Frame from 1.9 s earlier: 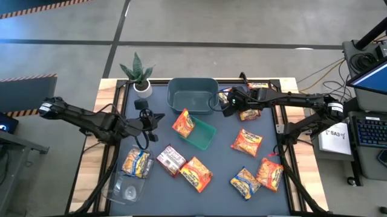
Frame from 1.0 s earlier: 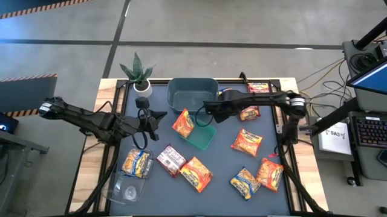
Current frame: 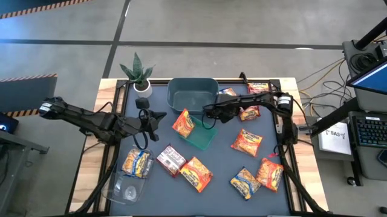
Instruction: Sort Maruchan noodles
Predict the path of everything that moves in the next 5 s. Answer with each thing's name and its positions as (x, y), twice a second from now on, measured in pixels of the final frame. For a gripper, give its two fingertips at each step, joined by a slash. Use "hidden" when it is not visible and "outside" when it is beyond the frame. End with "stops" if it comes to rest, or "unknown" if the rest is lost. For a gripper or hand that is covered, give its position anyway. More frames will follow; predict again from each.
dark red noodle packet: (249, 112) (250, 111) (250, 110) (249, 110) hidden hidden hidden hidden (207, 83) (197, 82) (188, 82)
robot's right gripper: (237, 111)/(244, 106) (239, 114)/(247, 110) (242, 114)/(248, 110) (240, 112)/(244, 110) (243, 112)/(246, 110) (243, 106)/(246, 105) (236, 99)/(240, 98) (222, 91)/(226, 90) (209, 90)/(212, 87) (205, 89)/(208, 87) (192, 88)/(194, 85)

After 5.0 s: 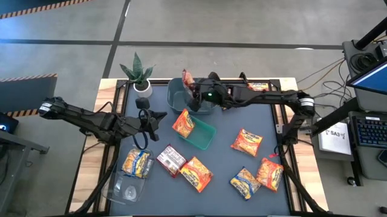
dark red noodle packet: (188, 82) (192, 89) (196, 95) (200, 101) stops
robot's left gripper: (167, 113)/(167, 113) (167, 113)/(167, 113) (167, 113)/(167, 113) (167, 113)/(167, 113) (167, 113)/(167, 113) (167, 113)/(167, 113) (172, 122)/(172, 122) (179, 133)/(179, 133) (179, 145)/(179, 145) (176, 155)/(176, 155) (175, 156)/(175, 157)
robot's right gripper: (192, 88)/(194, 85) (200, 93)/(201, 90) (200, 94)/(201, 90) (200, 96)/(202, 90) (201, 111)/(203, 105) (204, 126)/(206, 120) (210, 127)/(212, 121) (213, 126)/(214, 120) (216, 128)/(217, 122) (228, 127)/(228, 120) (237, 131)/(236, 124)

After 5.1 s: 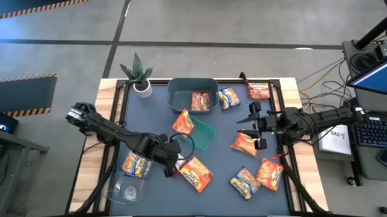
dark red noodle packet with white label: (171, 160) (171, 160) (171, 160) (171, 160) (171, 160) (171, 159) (171, 159) (170, 157) (170, 154) (170, 151) (168, 146)
robot's left gripper: (175, 158)/(175, 158) (173, 162)/(174, 168) (175, 166)/(175, 173) (175, 166)/(175, 173) (173, 166)/(173, 174) (172, 164)/(172, 171) (174, 169)/(173, 175) (173, 168)/(173, 177) (172, 168)/(172, 173) (174, 170)/(174, 170) (170, 152)/(170, 152)

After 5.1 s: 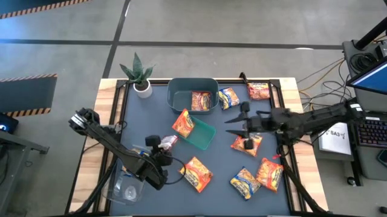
dark red noodle packet with white label: (167, 145) (166, 142) (166, 142) (166, 142) (167, 142) (168, 143) (173, 145) (179, 150) (181, 158) stops
robot's left gripper: (168, 149)/(168, 149) (166, 146)/(166, 146) (165, 146)/(165, 146) (166, 146)/(166, 146) (166, 146)/(166, 146) (166, 144)/(166, 147) (162, 138)/(163, 144) (166, 143)/(169, 149) (171, 155)/(172, 163) (175, 162)/(175, 171) (178, 169)/(179, 180)
robot's right gripper: (225, 130)/(224, 124) (193, 141)/(191, 132) (176, 144)/(173, 136) (171, 144)/(167, 136) (169, 141)/(167, 136) (169, 139)/(169, 139) (174, 140)/(174, 140) (179, 147)/(179, 147) (184, 148)/(184, 148) (190, 165)/(190, 165) (195, 173)/(195, 173)

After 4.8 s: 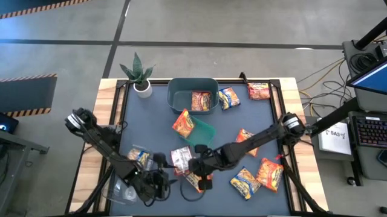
dark red noodle packet with white label: (183, 161) (183, 160) (183, 160) (183, 159) (183, 158) (182, 160) (182, 159) (184, 157) (188, 131) (191, 93) (190, 85)
robot's left gripper: (177, 168)/(177, 179) (179, 167)/(180, 176) (179, 167)/(180, 175) (179, 164)/(181, 171) (181, 165)/(181, 166) (185, 167)/(185, 167) (185, 165)/(185, 165) (174, 150)/(176, 156) (167, 140)/(169, 146) (161, 120)/(164, 125) (158, 119)/(161, 124)
robot's right gripper: (193, 169)/(193, 169) (196, 172)/(196, 172) (192, 177)/(191, 171) (188, 171)/(189, 164) (187, 168)/(187, 160) (186, 167)/(186, 160) (185, 163)/(185, 163) (187, 162)/(187, 161) (194, 138)/(194, 137) (195, 86)/(195, 85) (188, 83)/(188, 83)

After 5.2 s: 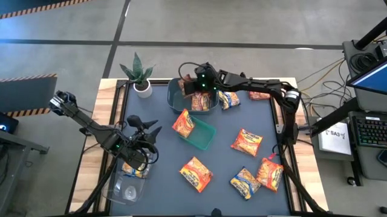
dark red noodle packet with white label: (189, 86) (189, 91) (184, 97) (181, 99) stops
robot's left gripper: (158, 120)/(161, 126) (158, 121)/(161, 126) (158, 121)/(161, 126) (159, 122)/(162, 128) (160, 123)/(163, 129) (162, 125)/(165, 131) (162, 125)/(165, 131) (162, 125)/(165, 131) (171, 140)/(171, 147) (184, 162)/(184, 169) (186, 166)/(186, 171)
robot's right gripper: (188, 84)/(189, 84) (187, 86)/(189, 86) (190, 90)/(194, 89) (190, 97)/(192, 96) (199, 118)/(199, 118) (215, 114)/(215, 114) (223, 116)/(223, 116) (213, 121)/(216, 118) (202, 146)/(207, 139) (215, 172)/(221, 166) (210, 182)/(217, 177)

